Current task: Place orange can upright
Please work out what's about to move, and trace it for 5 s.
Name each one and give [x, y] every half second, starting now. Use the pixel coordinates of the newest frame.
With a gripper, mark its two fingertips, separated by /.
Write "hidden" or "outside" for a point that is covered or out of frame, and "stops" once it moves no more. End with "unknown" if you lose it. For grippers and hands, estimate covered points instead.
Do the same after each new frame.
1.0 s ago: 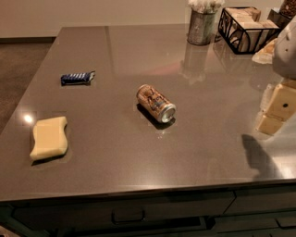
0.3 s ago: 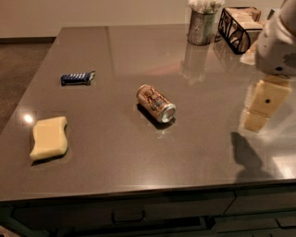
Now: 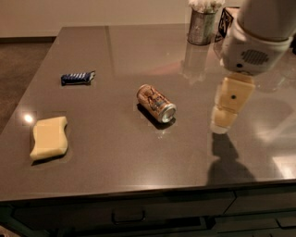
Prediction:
orange can: [156, 104] [156, 104] [156, 104] [156, 104] [156, 104] [156, 104] [156, 104] [155, 99] [154, 91] [153, 84] [153, 78]
robot gripper: [218, 131]/[222, 63] [182, 126]/[201, 71] [159, 121]/[195, 78] [145, 117]/[191, 84] [137, 115]/[184, 87] [134, 114]/[176, 91] [139, 113]/[165, 94] [140, 107]/[160, 91] [138, 97]/[155, 82] [137, 87]/[150, 74] [137, 79]/[148, 67]

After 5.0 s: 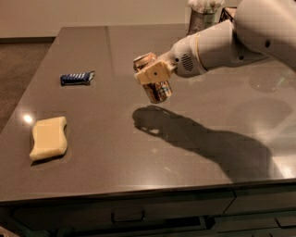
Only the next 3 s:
orange can: [153, 78] [154, 80] [155, 87] [154, 89] [153, 90] [153, 92] [153, 94]
robot gripper: [137, 79]/[148, 67] [139, 80]/[150, 68] [142, 87]/[153, 74] [141, 89]/[152, 75] [141, 91]/[152, 77] [140, 95]/[153, 76] [136, 102]/[158, 70]

